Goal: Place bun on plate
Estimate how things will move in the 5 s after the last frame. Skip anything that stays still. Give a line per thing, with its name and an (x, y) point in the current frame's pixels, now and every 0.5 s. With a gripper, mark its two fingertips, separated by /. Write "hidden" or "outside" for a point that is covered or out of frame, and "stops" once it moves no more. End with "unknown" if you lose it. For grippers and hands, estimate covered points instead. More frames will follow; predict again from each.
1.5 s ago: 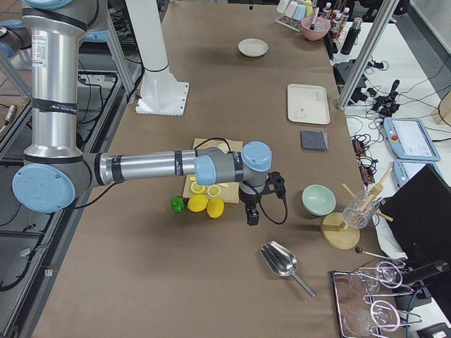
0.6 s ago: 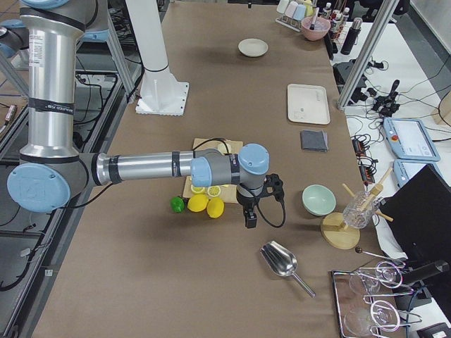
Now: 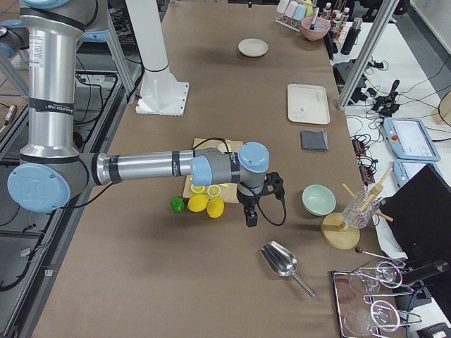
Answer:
round cream plate: (253, 47) (253, 47) (253, 47) (253, 47) (253, 47) (253, 47) (253, 48) (252, 48) (255, 57) (257, 71) (249, 90)
left gripper: (251, 227)/(252, 223) (251, 226)/(252, 223) (250, 226)/(252, 222) (250, 222)/(251, 218) (250, 218)/(251, 215) (250, 215)/(251, 212) (250, 215)/(251, 211) (250, 214)/(252, 211) (247, 185)/(248, 181) (241, 154)/(243, 151) (228, 147)/(228, 143)
right gripper: outside outside outside outside outside (254, 38)/(254, 36) (254, 39)/(254, 37) (254, 41)/(254, 39) (256, 49)/(256, 48) (256, 61)/(256, 60) (248, 80)/(248, 79)

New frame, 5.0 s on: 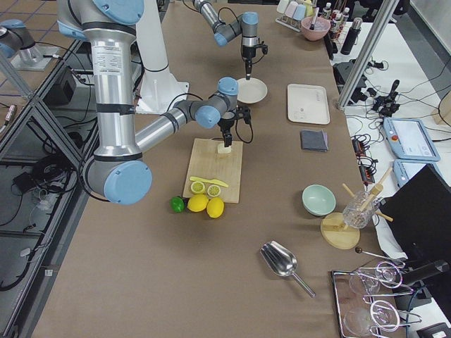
round cream plate: (249, 90) (249, 94) (248, 97) (247, 101) stops
small white bun: (224, 148) (225, 147) (225, 146) (225, 144) (233, 129) (240, 113) (246, 100) stops
left gripper: (228, 147)/(228, 143) (227, 147)/(228, 143) (226, 146)/(227, 142) (226, 146)/(226, 142) (233, 130)/(233, 127) (240, 114)/(241, 111) (246, 101)/(247, 98) (245, 102)/(246, 99) (245, 104)/(246, 100) (246, 106)/(246, 102) (253, 116)/(254, 112)
right gripper: (248, 80)/(248, 79) (248, 83)/(248, 81) (248, 86)/(248, 84) (247, 89)/(247, 86) (253, 75)/(253, 72) (258, 61)/(258, 58) (263, 50)/(263, 47) (263, 50)/(263, 47) (263, 51)/(263, 48) (264, 49)/(264, 47) (263, 42)/(263, 39)

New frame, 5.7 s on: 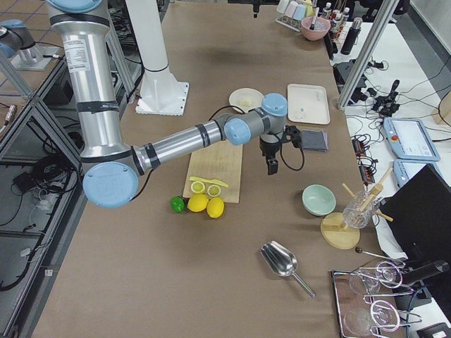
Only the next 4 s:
left gripper: (272, 175)/(273, 171) (262, 203)/(263, 200) (252, 230)/(254, 227) (251, 231)/(252, 228) (250, 232)/(251, 229) stops

